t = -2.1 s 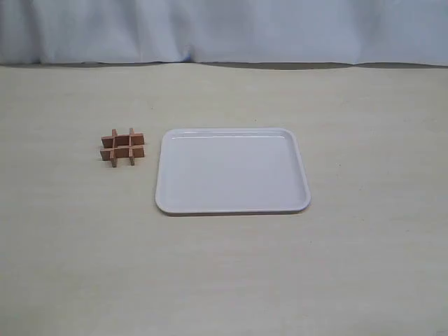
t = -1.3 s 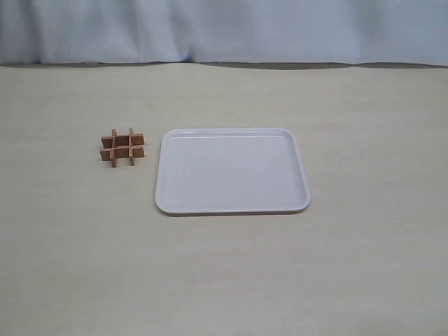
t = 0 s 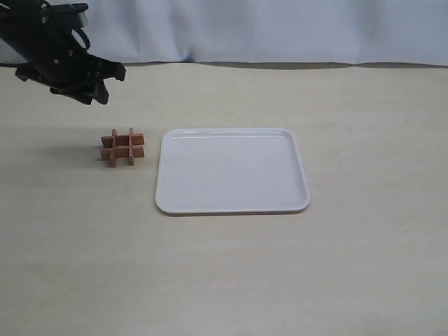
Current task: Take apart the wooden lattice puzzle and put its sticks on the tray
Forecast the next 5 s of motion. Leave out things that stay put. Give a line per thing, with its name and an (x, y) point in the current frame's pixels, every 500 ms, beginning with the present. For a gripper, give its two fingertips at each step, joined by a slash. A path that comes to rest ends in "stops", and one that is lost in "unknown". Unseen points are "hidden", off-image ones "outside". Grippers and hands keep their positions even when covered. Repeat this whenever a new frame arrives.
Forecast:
notched wooden stick: (122, 140) (121, 141) (115, 143) (114, 142) (114, 134) (113, 137) (114, 145) stops
notched wooden stick: (122, 153) (120, 153) (110, 156) (109, 155) (107, 148) (106, 150) (108, 158) stops
notched wooden stick: (114, 148) (112, 148) (102, 150) (102, 150) (101, 143) (100, 145) (101, 152) stops
notched wooden stick: (132, 146) (129, 147) (120, 152) (121, 153) stops
robot's left gripper: (91, 101)/(106, 101) (104, 130)/(123, 129) (113, 133)/(115, 133) (112, 128)/(115, 128) (112, 124)/(114, 124) (112, 127)/(115, 127) (103, 135)/(124, 136) (77, 119)/(94, 135) (78, 117)/(80, 139) (90, 127)/(89, 146) (98, 132)/(97, 151)

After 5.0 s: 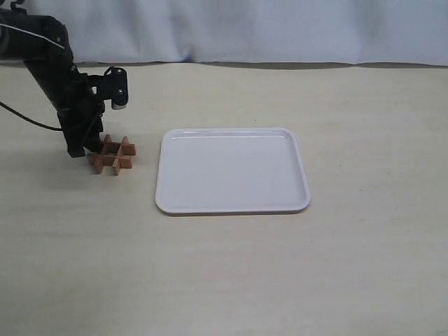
notched wooden stick: (114, 148) (118, 146) (117, 137) (154, 125) (194, 144) (224, 164) stops
notched wooden stick: (110, 160) (115, 159) (116, 161) (116, 161) (116, 161) (116, 161) (116, 161) (116, 161) (116, 159) (116, 151) (115, 143)
robot's left gripper: (98, 132)/(97, 151) (101, 143)/(100, 150) (98, 142)/(98, 144) (125, 120)/(125, 123) (204, 160)/(203, 163) (211, 147)/(208, 169) (133, 135)/(133, 139) (83, 145)/(83, 165) (93, 150)/(96, 171) (93, 160)/(94, 169) (91, 166)/(91, 168)

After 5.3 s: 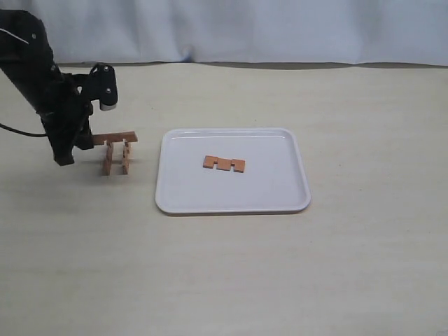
notched wooden stick: (115, 138) (204, 147) (239, 173) (239, 188) stops
notched wooden stick: (109, 155) (109, 155) (109, 155) (109, 155) (109, 155) (102, 162) (87, 134) (170, 133) (210, 150) (226, 161) (225, 159)
robot's left gripper: (88, 146)/(88, 148) (208, 145)/(208, 147) (219, 141)/(220, 160) (122, 78)/(133, 81) (98, 130)/(113, 133) (100, 148)/(111, 150) (106, 114)/(109, 114) (200, 107)/(202, 108) (244, 128)/(247, 131) (232, 110)/(246, 121) (144, 95)/(153, 96)

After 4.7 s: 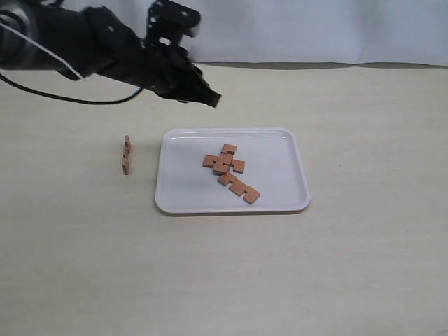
notched wooden stick: (127, 155) (127, 155) (127, 155) (122, 153) (153, 136) (245, 138) (257, 155) (259, 159) stops
robot's left gripper: (197, 86)/(206, 90) (137, 114)/(145, 116) (117, 136)/(134, 141) (127, 151)/(129, 151) (160, 128)/(163, 128) (256, 136)/(258, 138) (258, 133)/(270, 149) (231, 117)/(231, 117) (123, 141)/(123, 141) (98, 124)/(98, 124) (42, 136)/(42, 136)

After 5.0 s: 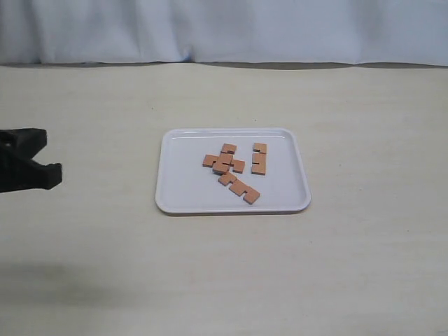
robot's left gripper: (42, 136)/(42, 136) outside outside outside outside outside outside stops

